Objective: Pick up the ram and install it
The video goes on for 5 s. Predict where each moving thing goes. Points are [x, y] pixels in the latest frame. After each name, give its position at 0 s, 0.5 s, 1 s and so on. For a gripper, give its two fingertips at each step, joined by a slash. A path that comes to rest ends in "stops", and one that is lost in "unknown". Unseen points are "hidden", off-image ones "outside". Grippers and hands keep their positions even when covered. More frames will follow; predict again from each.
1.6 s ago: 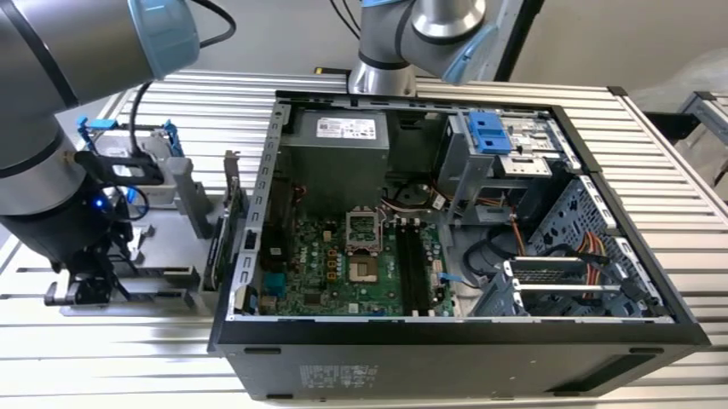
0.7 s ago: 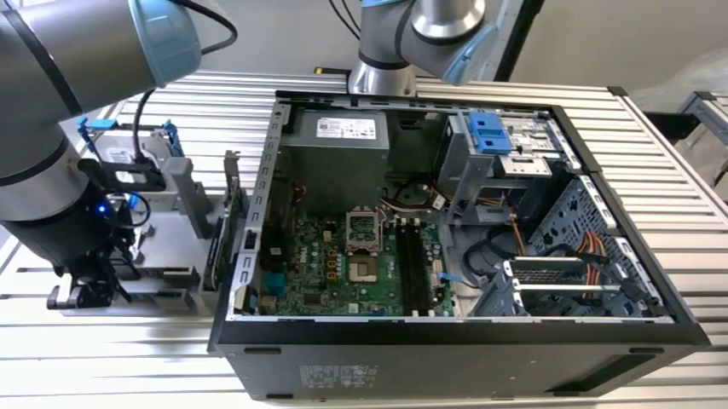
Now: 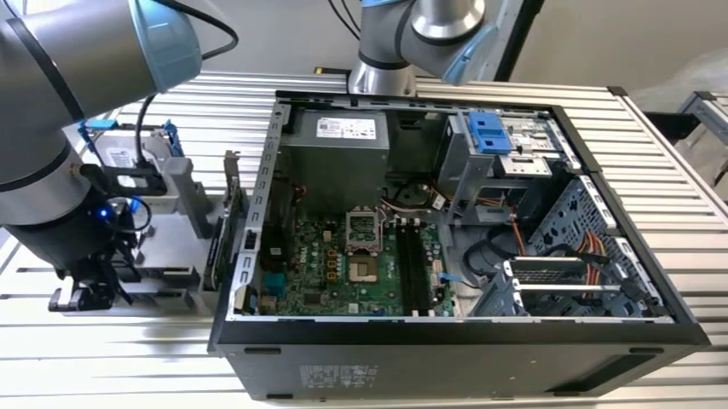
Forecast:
gripper: [134, 257]/[109, 322] [135, 259]/[110, 323] [136, 260]/[111, 324] [137, 262]/[112, 326] [138, 263]/[113, 327] [138, 263]/[113, 327] [138, 263]/[113, 327] [130, 298]/[130, 298] stops

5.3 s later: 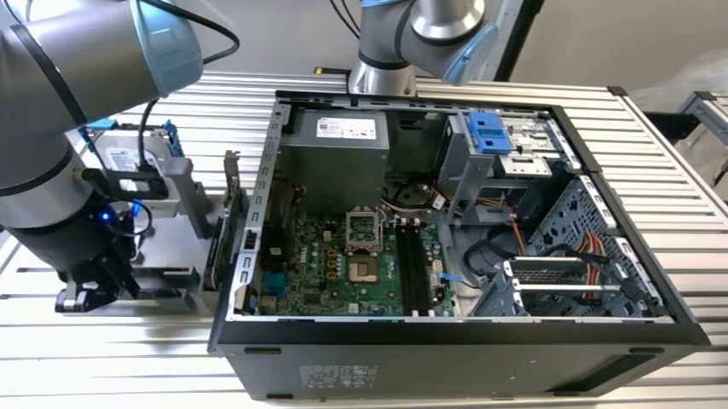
RAM stick: [125, 294] [124, 293] [122, 292] [121, 291] [119, 290] [117, 288] [116, 286] [115, 284] [113, 282] stops
gripper: [128, 295]/[128, 295] [128, 295]/[128, 295] [127, 294]/[127, 294] [125, 292]/[125, 292] [124, 290]/[124, 290] [122, 288]/[122, 288] [121, 286]/[121, 286] [119, 285]/[119, 285] stops

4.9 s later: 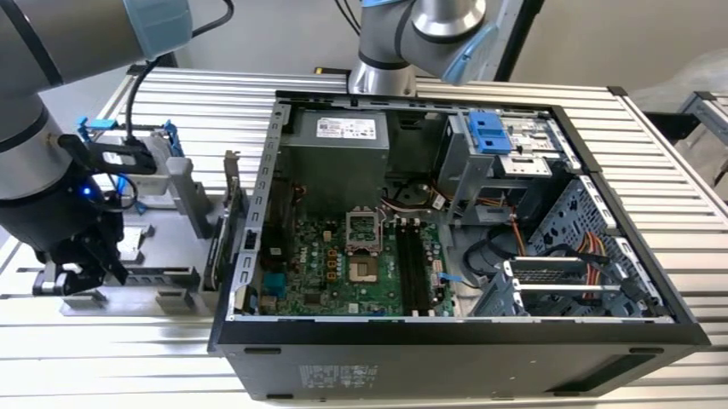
RAM stick: [110, 279] [109, 278] [107, 276] [106, 274] [104, 272] [103, 271] [102, 270] [100, 267] [99, 266] stops
gripper: [116, 281]/[116, 281] [115, 279]/[115, 279] [113, 277]/[113, 277] [111, 275]/[111, 275] [110, 273]/[110, 273] [109, 272]/[109, 272] [107, 270]/[107, 270] [106, 268]/[106, 268] [104, 266]/[104, 266] stops

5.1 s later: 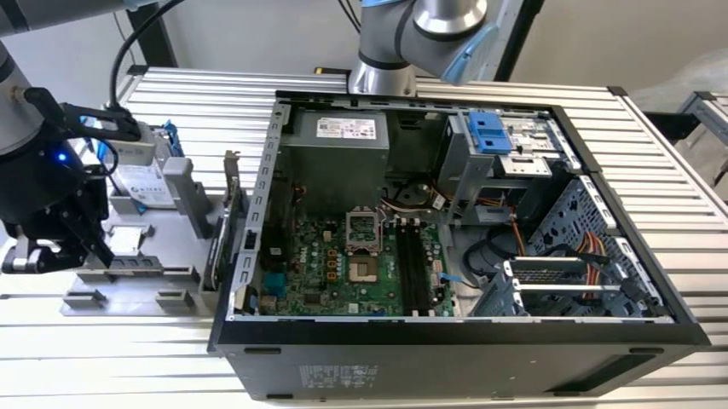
RAM stick: [96, 262] [93, 260] [92, 257] [90, 254] [89, 252] [88, 250] [87, 249] [85, 247] [84, 245] stops
gripper: [102, 263]/[102, 263] [99, 260]/[99, 260] [97, 257]/[97, 257] [95, 255]/[95, 255] [93, 252]/[93, 252] [91, 251]/[91, 251] [90, 249]/[90, 249] [89, 247]/[89, 247] [87, 245]/[87, 245] stops

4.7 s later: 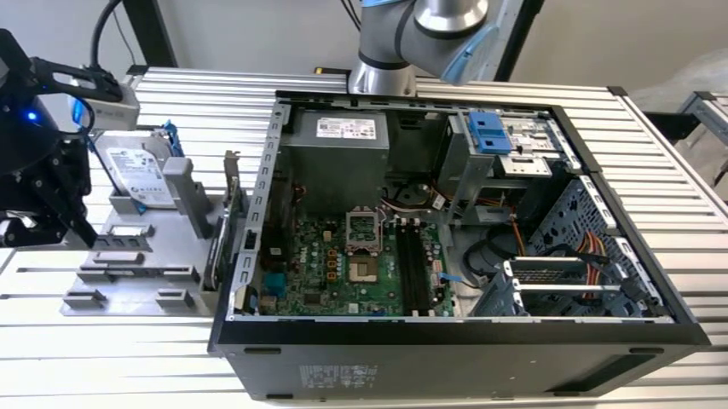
RAM stick: [82, 242] [81, 241] [79, 239] [77, 237] [76, 235] [74, 233] [72, 232] [69, 229] [67, 227] stops
gripper: [84, 242]/[84, 242] [83, 240]/[83, 240] [82, 239]/[82, 239] [80, 237]/[80, 237] [78, 235]/[78, 235] [77, 233]/[77, 233] [75, 231]/[75, 231] [73, 228]/[73, 228] [71, 226]/[71, 226] stops

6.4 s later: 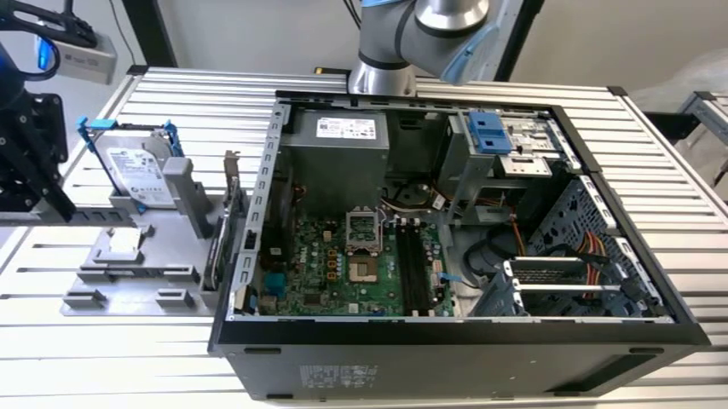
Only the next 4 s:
RAM stick: [59, 217] [57, 215] [54, 212] [52, 209] [51, 207] [49, 204] [47, 202] stops
gripper: [62, 215]/[62, 215] [60, 213]/[60, 213] [59, 210]/[59, 210] [57, 208]/[57, 208] [54, 206]/[54, 206] [52, 203]/[52, 203] [50, 200]/[50, 200] [48, 197]/[48, 197] [45, 195]/[45, 195]

